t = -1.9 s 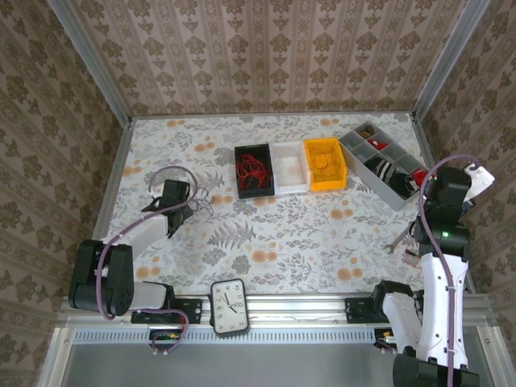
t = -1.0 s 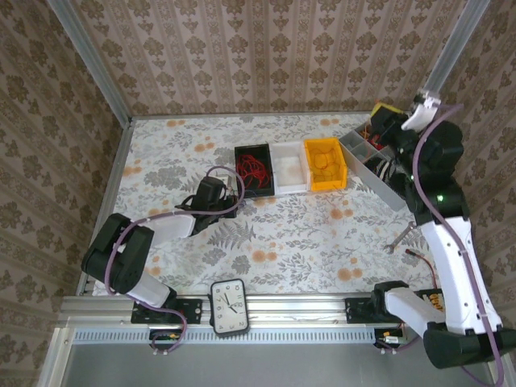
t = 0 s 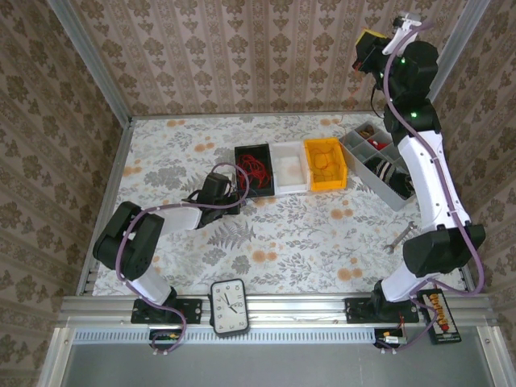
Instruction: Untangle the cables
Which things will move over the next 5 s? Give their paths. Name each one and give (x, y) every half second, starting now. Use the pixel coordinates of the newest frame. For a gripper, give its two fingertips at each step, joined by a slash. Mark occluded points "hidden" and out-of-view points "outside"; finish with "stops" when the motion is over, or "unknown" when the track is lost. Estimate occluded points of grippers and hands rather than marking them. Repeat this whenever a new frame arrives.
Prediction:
black bin: (254, 170) (254, 170) (254, 170) (254, 170) (254, 170) (254, 170) (255, 171) (273, 195) (279, 203) (272, 182) (264, 166)
white bin: (289, 168) (289, 168) (289, 168) (289, 168) (289, 168) (289, 168) (290, 168) (301, 178) (305, 181) (304, 169) (297, 157)
yellow bin: (325, 164) (325, 164) (325, 164) (325, 164) (325, 164) (325, 164) (326, 164) (330, 163) (332, 163) (335, 156) (329, 147)
red cable: (252, 171) (252, 171) (252, 171) (252, 171) (252, 171) (252, 171) (253, 172) (270, 196) (275, 204) (269, 183) (261, 166)
orange cable: (347, 109) (339, 125) (332, 142) (326, 156) (326, 161) (325, 164) (325, 164) (329, 163) (332, 163) (334, 156) (327, 147)
purple cable: (246, 200) (246, 200) (246, 200) (246, 200) (246, 200) (246, 200) (247, 199) (269, 218) (276, 231) (262, 218) (251, 205)
black cable: (246, 202) (246, 202) (246, 202) (246, 202) (246, 202) (246, 202) (247, 201) (267, 226) (275, 240) (263, 220) (249, 202)
robot's left gripper: (237, 201)/(237, 201) (237, 201)/(237, 201) (237, 201)/(237, 201) (237, 201)/(237, 201) (238, 201)/(238, 201) (238, 200)/(238, 200) (237, 195)/(237, 195) (282, 201)/(282, 201) (275, 208)/(276, 208) (258, 217)/(258, 217) (213, 205)/(213, 205)
robot's right gripper: (364, 32)/(365, 33) (370, 16)/(371, 16) (366, 30)/(367, 30) (341, 103)/(342, 103) (326, 135)/(327, 135) (320, 141)/(320, 141) (321, 132)/(332, 135) (309, 163)/(320, 163) (296, 198)/(308, 197) (286, 181)/(291, 180) (277, 165)/(282, 164)

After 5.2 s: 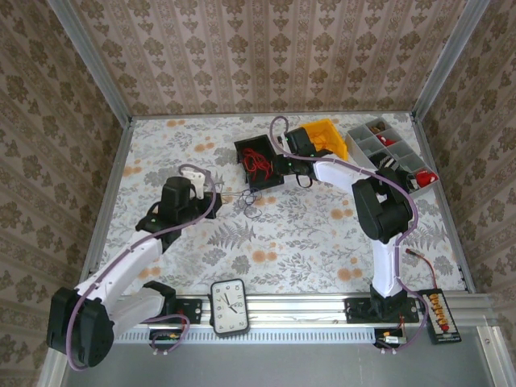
black bin: (260, 163) (259, 163) (276, 165) (260, 161) (256, 170) stops
white bin: (292, 154) (292, 154) (310, 160) (293, 153) (289, 160) stops
yellow bin: (324, 144) (325, 145) (345, 153) (327, 143) (322, 151) stops
red cable: (256, 163) (256, 162) (272, 164) (257, 161) (254, 171) stops
orange cable: (322, 144) (323, 144) (343, 153) (325, 143) (321, 150) stops
purple cable: (249, 202) (252, 204) (247, 202) (256, 202) (254, 207) (253, 207) (226, 206) (206, 203) (220, 182) (256, 151) (266, 154)
black cable: (244, 199) (253, 202) (249, 202) (258, 202) (259, 205) (258, 205) (278, 193) (308, 164) (287, 149) (287, 164) (288, 164)
robot's left gripper: (219, 196)/(219, 196) (244, 199)/(244, 199) (221, 202)/(221, 202) (239, 207)/(239, 207) (229, 204)/(230, 204) (229, 206)/(229, 206) (200, 202)/(201, 202) (190, 201)/(190, 200) (202, 177)/(203, 177) (255, 141)/(255, 141) (271, 141)/(289, 140)
robot's right gripper: (276, 165)/(281, 164) (274, 165)/(279, 165) (291, 170)/(297, 170) (276, 161)/(284, 161) (269, 189)/(280, 187) (266, 204)/(274, 203) (301, 198)/(301, 198) (324, 163)/(325, 163) (294, 151)/(302, 151) (314, 149)/(326, 150) (329, 158)/(340, 160)

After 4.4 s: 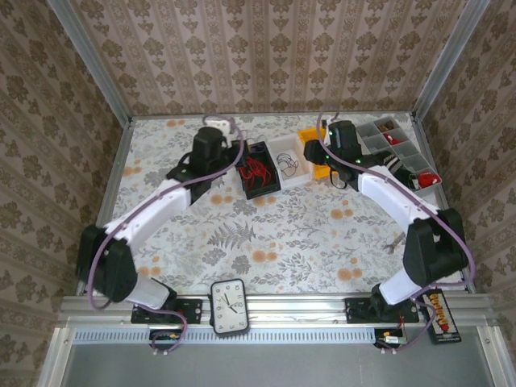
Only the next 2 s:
purple cable: (254, 150) (264, 153) (274, 156) (285, 159) (285, 159)
robot's left gripper: (245, 144)/(245, 144) (272, 143)/(288, 141) (195, 158)/(222, 151) (129, 205)/(158, 194) (144, 190)/(172, 185)
robot's right gripper: (309, 147)/(320, 148) (328, 159)/(340, 161) (348, 170)/(363, 173) (362, 185)/(387, 190) (352, 182)/(380, 185)

